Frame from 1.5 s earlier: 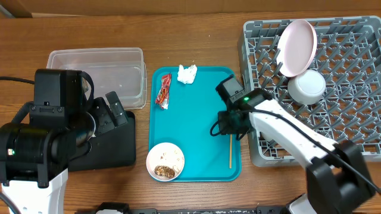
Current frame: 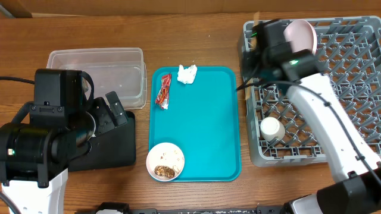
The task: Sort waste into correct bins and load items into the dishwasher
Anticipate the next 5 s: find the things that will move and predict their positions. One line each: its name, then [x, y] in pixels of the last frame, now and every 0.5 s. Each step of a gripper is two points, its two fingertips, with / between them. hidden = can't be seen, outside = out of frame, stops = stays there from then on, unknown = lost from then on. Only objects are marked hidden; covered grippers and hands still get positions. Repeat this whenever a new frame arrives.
robot's right gripper: [257, 61]/[257, 61] [266, 63]/[266, 63] [254, 71]/[271, 70] [251, 63]/[284, 60] [254, 95]/[287, 92] [276, 89]/[317, 75] [275, 112]/[312, 100] [267, 122]/[300, 112] [260, 126]/[292, 115] [259, 128]/[289, 117] [259, 128]/[289, 117]

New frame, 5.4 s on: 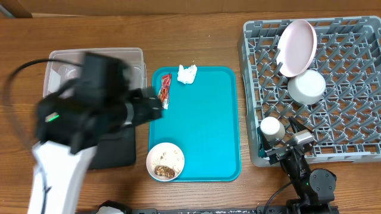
red foil wrapper: [164, 92] [164, 92] [154, 86] [144, 80] [135, 74] [116, 82] [112, 83] [112, 83] [112, 83] [112, 83] [108, 83]
crumpled white napkin: [187, 74] [187, 74] [187, 74] [187, 74] [187, 74] [187, 74] [187, 74] hidden hidden hidden [128, 92]
robot's left gripper: [136, 116]/[166, 106] [158, 98]/[184, 92] [154, 95]/[172, 93] [165, 100]/[165, 100] [140, 73]/[140, 73] [111, 73]/[134, 64] [172, 55]/[199, 56] [177, 80]/[195, 81] [179, 76]/[179, 76] [127, 65]/[130, 64] [111, 77]/[142, 67]

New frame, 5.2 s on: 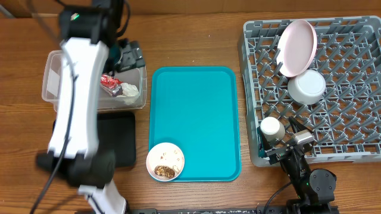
small pink bowl: [166, 162] [166, 162] [166, 162] [165, 160] [161, 152] [146, 142] [126, 133] [117, 129] [116, 125] [115, 125] [114, 128]
robot's left gripper: [101, 77]/[135, 67] [121, 128]/[154, 119] [166, 151]/[186, 150] [178, 159]/[186, 160] [178, 161]/[178, 161] [164, 136]/[164, 136] [133, 121]/[133, 121] [119, 124]/[119, 124] [118, 123]/[118, 123] [115, 122]/[115, 122] [113, 122]/[113, 122]

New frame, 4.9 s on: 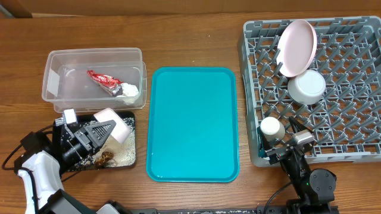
small pink bowl: [113, 125] [115, 136] [136, 107] [183, 102] [208, 78] [239, 54] [264, 60] [278, 64] [281, 65] [285, 65] [281, 65]
robot's left gripper: [114, 122]/[114, 122] [117, 130]/[118, 130] [149, 109]/[149, 109] [196, 110]/[197, 110] [216, 75]/[216, 75] [258, 54]/[258, 54] [281, 58]/[282, 58] [283, 57]/[284, 57] [285, 60]/[286, 59] [293, 57]/[293, 57] [280, 54]/[283, 50]

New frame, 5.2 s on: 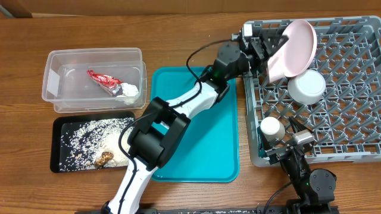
small pink bowl: [276, 64] [265, 51] [265, 72] [265, 76] stops
robot's left gripper: [277, 50]/[287, 35] [250, 48]/[259, 32] [256, 60]/[268, 47] [212, 64]/[231, 48] [138, 96]/[172, 88] [119, 109]/[156, 102] [124, 90]/[160, 85] [125, 51]/[166, 60] [119, 59]/[159, 68] [109, 88]/[148, 99] [108, 114]/[145, 125]

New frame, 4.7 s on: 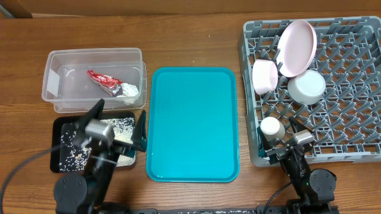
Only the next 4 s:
robot's left gripper: [105, 101]/[144, 111] [112, 115]/[147, 125] [118, 118]/[150, 126] [122, 124]/[152, 130] stops

